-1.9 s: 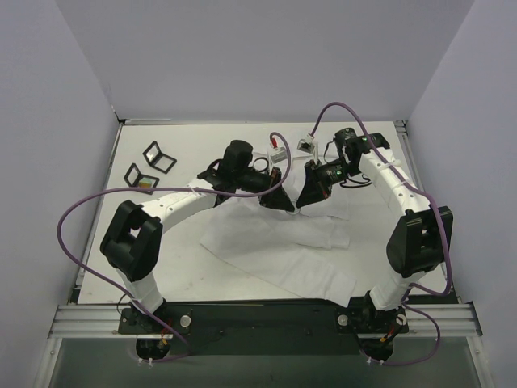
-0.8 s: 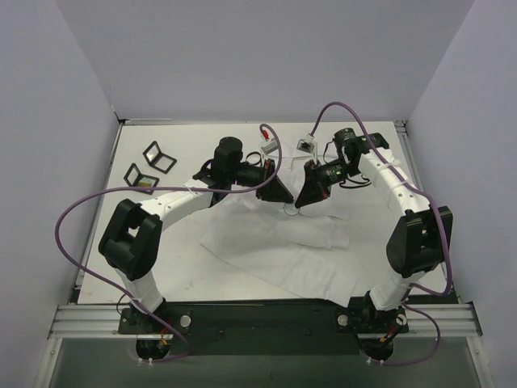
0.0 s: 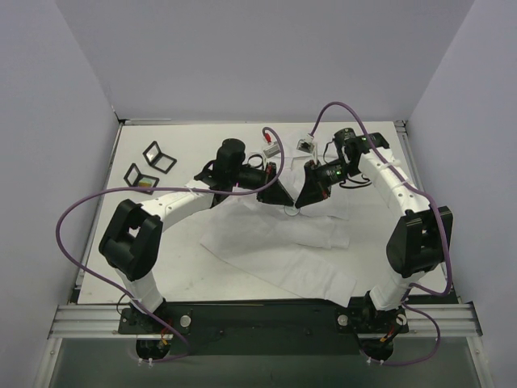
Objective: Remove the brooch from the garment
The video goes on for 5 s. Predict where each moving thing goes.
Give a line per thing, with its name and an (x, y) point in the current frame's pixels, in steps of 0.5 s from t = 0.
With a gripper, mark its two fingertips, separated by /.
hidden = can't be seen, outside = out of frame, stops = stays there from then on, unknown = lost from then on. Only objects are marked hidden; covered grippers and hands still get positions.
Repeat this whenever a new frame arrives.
round brooch: (292, 209) (264, 186) hidden hidden hidden hidden hidden hidden hidden hidden hidden
robot's left gripper: (294, 202)/(294, 203) (265, 181)/(266, 181) (214, 155)/(214, 156) (175, 160)/(175, 161) (162, 149)/(163, 150) (164, 153)/(164, 154) (163, 155)/(164, 156) (161, 154)/(163, 156) (160, 155)/(167, 161) (158, 146)/(167, 154) (160, 143)/(182, 156)
robot's right gripper: (296, 206)/(296, 205) (301, 207)/(309, 191) (306, 208)/(319, 190) (303, 211)/(317, 194) (303, 212)/(316, 195) (303, 213)/(316, 196) (302, 213)/(316, 196) (302, 214)/(315, 196) (302, 214)/(315, 196) (301, 214)/(314, 197) (304, 213)/(319, 195)

